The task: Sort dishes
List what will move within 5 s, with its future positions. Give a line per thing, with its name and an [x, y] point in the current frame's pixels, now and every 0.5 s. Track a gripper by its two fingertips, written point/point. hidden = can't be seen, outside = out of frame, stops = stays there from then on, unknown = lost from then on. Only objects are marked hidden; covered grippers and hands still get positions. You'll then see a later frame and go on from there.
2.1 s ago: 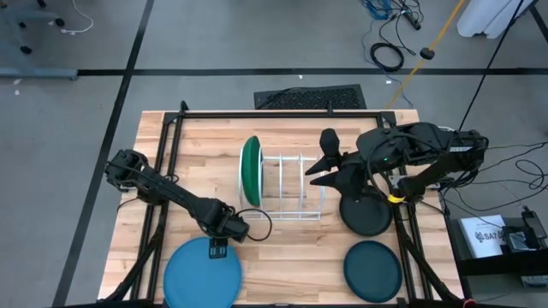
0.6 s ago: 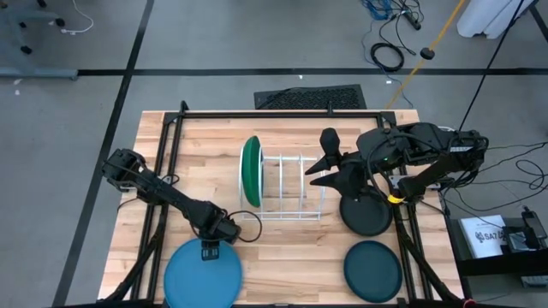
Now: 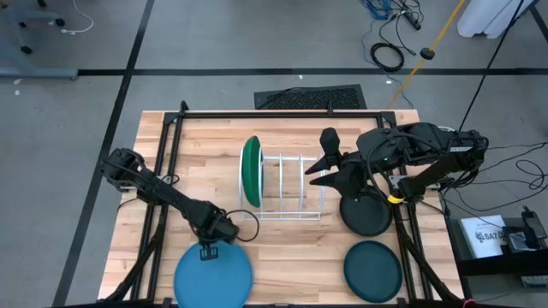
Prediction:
large blue plate: [213, 276] [214, 266] [222, 247] [248, 209] [264, 180] [266, 178] [266, 177] [266, 173] [270, 164] [279, 162] [295, 166]
robot's left gripper: [206, 238]/[206, 239] [201, 228]/[201, 228] [198, 209]/[198, 209] [214, 181]/[214, 181] [221, 154]/[222, 154] [224, 153]/[224, 153] [224, 152]/[224, 152] [224, 148]/[224, 148] [224, 149]/[224, 149] [230, 157]/[234, 162] [238, 193]/[240, 201]
robot's right gripper: [309, 181]/[305, 173] [307, 180]/[304, 172] [307, 180]/[303, 172] [308, 173]/[305, 164] [306, 167]/[303, 147] [302, 174]/[299, 152] [301, 176]/[297, 155] [295, 177]/[293, 157] [292, 157]/[292, 151] [299, 142]/[299, 142] [322, 139]/[322, 139]

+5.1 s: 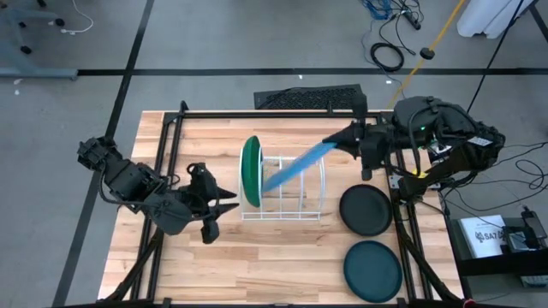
large blue plate: [298, 167] [290, 175] [274, 178] [267, 177] [266, 176] [268, 173] stops
robot's left gripper: [238, 195]/[240, 204] [238, 195]/[240, 203] [239, 196]/[241, 206] [240, 197]/[242, 207] [241, 198]/[243, 207] [241, 197]/[242, 207] [244, 194]/[247, 204] [256, 210]/[259, 219] stops
robot's right gripper: [323, 144]/[323, 144] [297, 166]/[297, 166] [277, 172]/[277, 172] [266, 172]/[266, 171] [266, 173]/[261, 169] [270, 169]/[262, 161] [320, 168]/[317, 160] [361, 202]/[362, 193] [358, 218]/[363, 210] [350, 224]/[355, 217] [346, 227]/[350, 219]

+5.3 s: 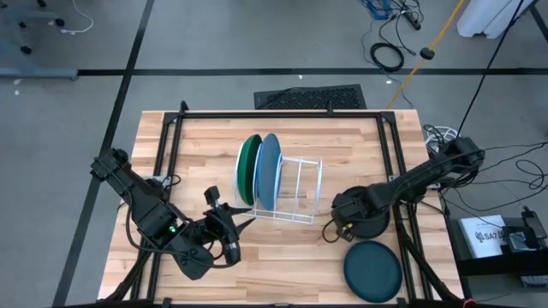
small black plate: [364, 212] [364, 212] [365, 210] [358, 199] [347, 179] [332, 158] [296, 168] [283, 175] [285, 180] [288, 185] [288, 185]
robot's right gripper: [344, 224]/[348, 217] [340, 225]/[345, 218] [343, 228]/[347, 220] [344, 221]/[345, 220] [343, 204]/[343, 204] [328, 180]/[328, 180] [295, 199]/[295, 199] [276, 201]/[276, 201] [277, 200]/[278, 200] [276, 202]/[280, 197] [280, 195]/[287, 185]

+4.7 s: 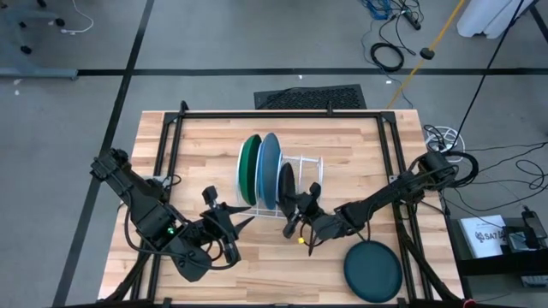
small black plate: [287, 187] [289, 184] [290, 173] stops
dark teal plate: [372, 271] [372, 271] [372, 271] [372, 271] [372, 271] [372, 271] [372, 271] [362, 261] [343, 232] [325, 200] [313, 176]
robot's right gripper: [276, 201]/[282, 194] [283, 191]/[291, 180] [283, 192]/[292, 180] [312, 230]/[311, 214] [362, 258]/[359, 243] [358, 249]/[354, 238] [358, 246]/[357, 243] [353, 234]/[353, 234] [350, 206]/[350, 206] [338, 165]/[338, 165] [321, 142]/[321, 142]

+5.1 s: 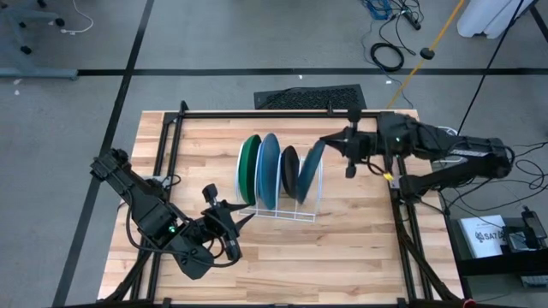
dark teal plate: [310, 171] [307, 167] [308, 171] [309, 174] [309, 176] [309, 182] stops
robot's left gripper: [251, 205]/[255, 213] [251, 205]/[255, 213] [252, 204]/[255, 212] [252, 203]/[255, 211] [252, 203]/[255, 211] [251, 201]/[255, 209] [249, 195]/[252, 200] [269, 215]/[269, 215] [233, 172]/[233, 172] [216, 168]/[216, 168] [219, 174]/[219, 174]
robot's right gripper: [320, 139]/[320, 139] [314, 135]/[314, 135] [310, 142]/[310, 141] [309, 145]/[309, 138] [310, 152]/[309, 142] [320, 158]/[318, 148] [348, 170]/[348, 168] [336, 180]/[336, 180] [337, 188]/[337, 188] [343, 183]/[343, 183] [342, 187]/[342, 187]

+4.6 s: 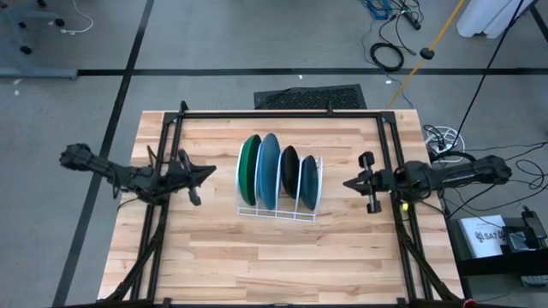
robot's left gripper: [217, 168]/[217, 168] [219, 174]/[219, 174] [219, 177]/[219, 177] [215, 175]/[215, 175] [215, 175]/[215, 175] [216, 183]/[216, 183] stops

